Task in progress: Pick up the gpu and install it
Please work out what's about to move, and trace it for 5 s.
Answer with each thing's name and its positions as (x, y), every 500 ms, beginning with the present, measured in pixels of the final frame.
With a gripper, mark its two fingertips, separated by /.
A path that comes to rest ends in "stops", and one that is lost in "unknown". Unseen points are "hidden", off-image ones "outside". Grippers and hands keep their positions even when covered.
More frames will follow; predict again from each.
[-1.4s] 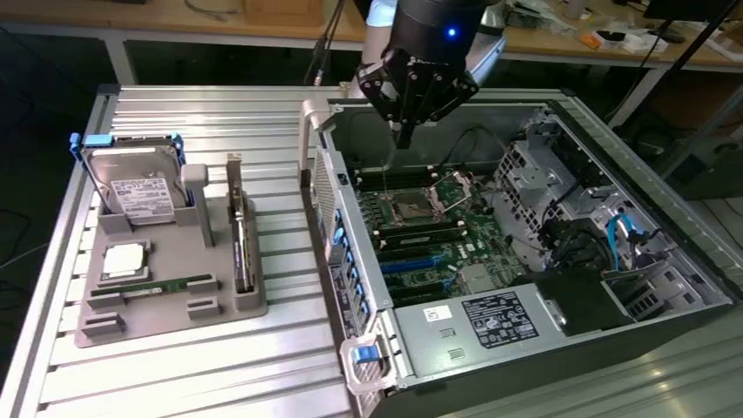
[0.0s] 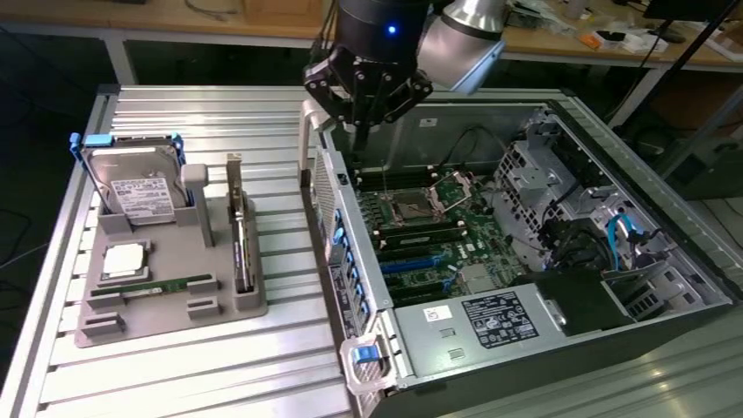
gripper: (352, 142)/(351, 142) (330, 144)/(330, 144) (313, 145)/(312, 145) (294, 146)/(294, 146) (276, 147)/(275, 147) (257, 148)/(256, 148) (228, 150)/(228, 150) (216, 151)/(215, 151) stops

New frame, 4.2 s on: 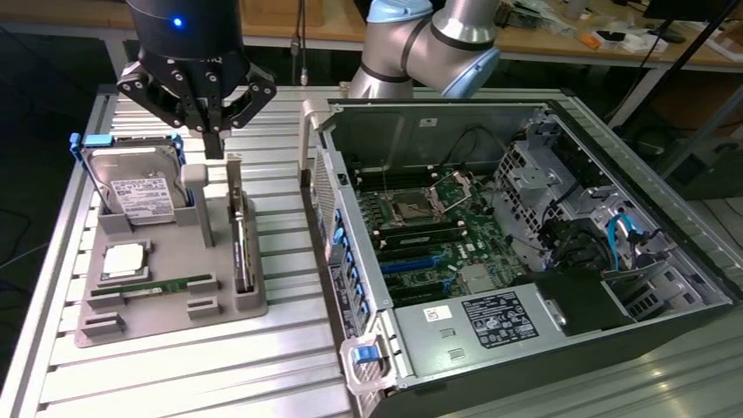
gripper: (215, 151)/(215, 151) (216, 151)/(215, 151) (216, 151)/(215, 151) (216, 151)/(215, 151) (216, 151)/(215, 151) (223, 151)/(208, 151) (235, 150)/(195, 150) (246, 147)/(182, 148) (251, 146)/(176, 146) (251, 150)/(175, 150) (252, 157)/(177, 158)

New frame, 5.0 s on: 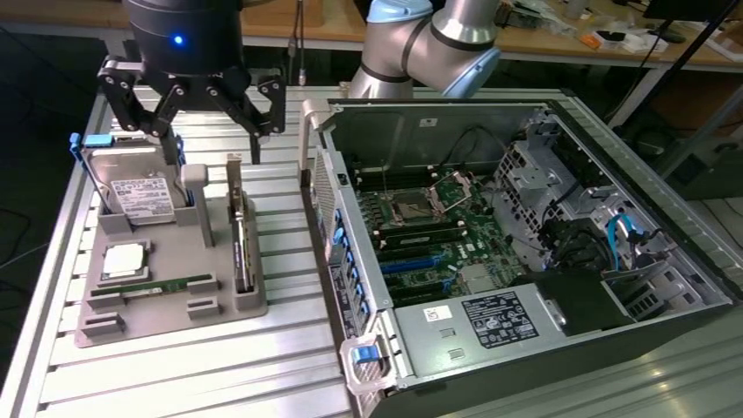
gripper: (252, 157)/(177, 158) (253, 164)/(179, 165) (253, 170)/(181, 172) (254, 178)/(183, 180) (254, 184)/(184, 186) (255, 190)/(186, 192) (255, 195)/(188, 201) (255, 200)/(189, 207) (256, 206)/(191, 212) (256, 210)/(192, 217) (257, 215)/(193, 222)

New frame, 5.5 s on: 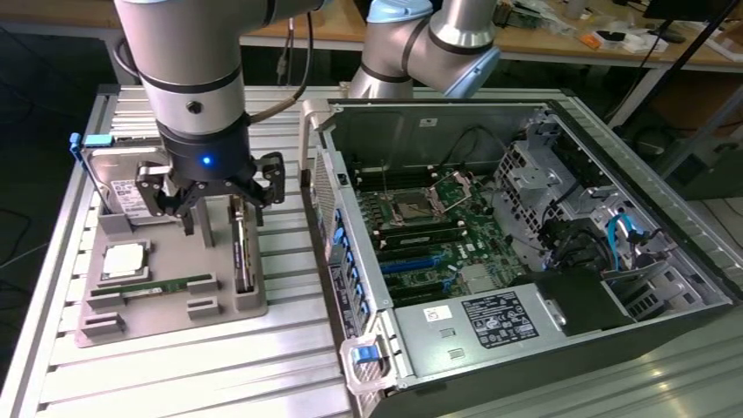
gripper: (257, 218)/(194, 226) (257, 221)/(196, 229) (257, 224)/(196, 233) (258, 227)/(197, 235) (262, 227)/(202, 235) (263, 228)/(204, 237) (264, 232)/(205, 240) stops

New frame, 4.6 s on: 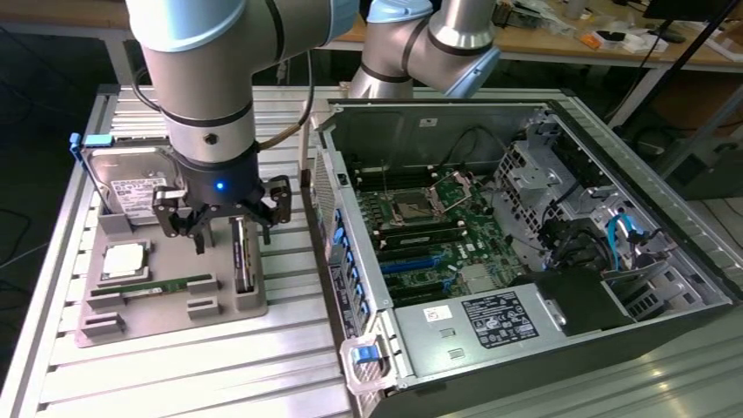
gripper: (264, 236)/(205, 244) (265, 237)/(206, 245) (265, 237)/(206, 245) (265, 237)/(206, 245) (262, 238)/(209, 246) (255, 240)/(217, 246) (248, 242)/(224, 246) stops

